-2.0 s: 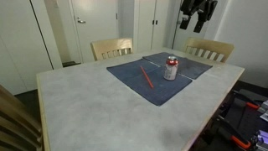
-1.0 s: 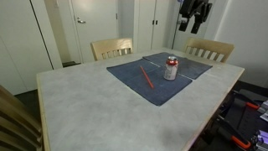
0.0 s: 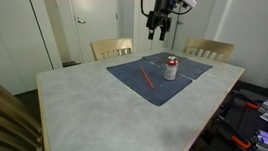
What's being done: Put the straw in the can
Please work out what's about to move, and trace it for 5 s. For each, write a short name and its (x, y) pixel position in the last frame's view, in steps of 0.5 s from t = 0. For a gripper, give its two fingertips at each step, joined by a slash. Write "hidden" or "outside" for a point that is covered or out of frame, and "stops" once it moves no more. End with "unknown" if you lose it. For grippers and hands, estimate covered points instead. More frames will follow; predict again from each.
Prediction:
gripper: (161, 40)/(151, 39) (151, 47)/(139, 47) (150, 55)/(137, 56) (153, 64)/(139, 64) (152, 65)/(139, 64) (149, 64)/(136, 64) (150, 65)/(137, 65) (150, 69)/(137, 69) (149, 71)/(136, 71) stops

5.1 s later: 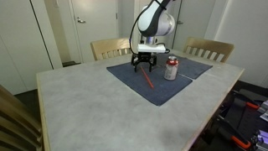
red straw: (147, 77) (147, 77) (146, 77) (145, 77) (143, 76) (143, 73) (144, 68) (146, 62) (150, 53) (153, 42) (161, 32)
gripper: (149, 72)/(136, 72) (149, 72)/(136, 72) (146, 72)/(138, 72) (142, 71)/(140, 71) (141, 71)/(140, 71) (141, 67)/(140, 67) (141, 60)/(140, 60) (141, 55)/(140, 55) (143, 45)/(142, 45) (145, 31)/(144, 31) (154, 20)/(152, 20)

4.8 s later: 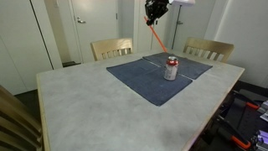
red straw: (156, 35) (168, 28) (176, 23) (175, 22) (175, 21) (175, 23) (174, 29) (173, 33) stops
gripper: (149, 24)/(148, 24) (165, 12)/(164, 12) (175, 9)/(173, 9) (175, 10)/(173, 10) (175, 6)/(174, 6) (176, 7)/(175, 7) (177, 17)/(175, 17) (174, 21)/(172, 21) stops

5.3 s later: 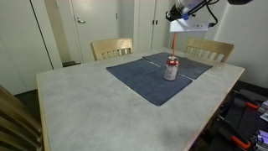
red straw: (175, 34) (176, 33) (176, 34) (176, 35) (176, 38) (177, 47) (177, 56) (177, 58) stops
gripper: (175, 23)/(174, 23) (176, 21)/(175, 22) (176, 23)/(175, 23) (176, 24)/(174, 24) (175, 26)/(173, 26) (174, 27)/(173, 27) (175, 27)/(170, 28) (180, 26)/(166, 28) (181, 23)/(163, 25) (172, 19)/(155, 21) (166, 28)/(150, 31)

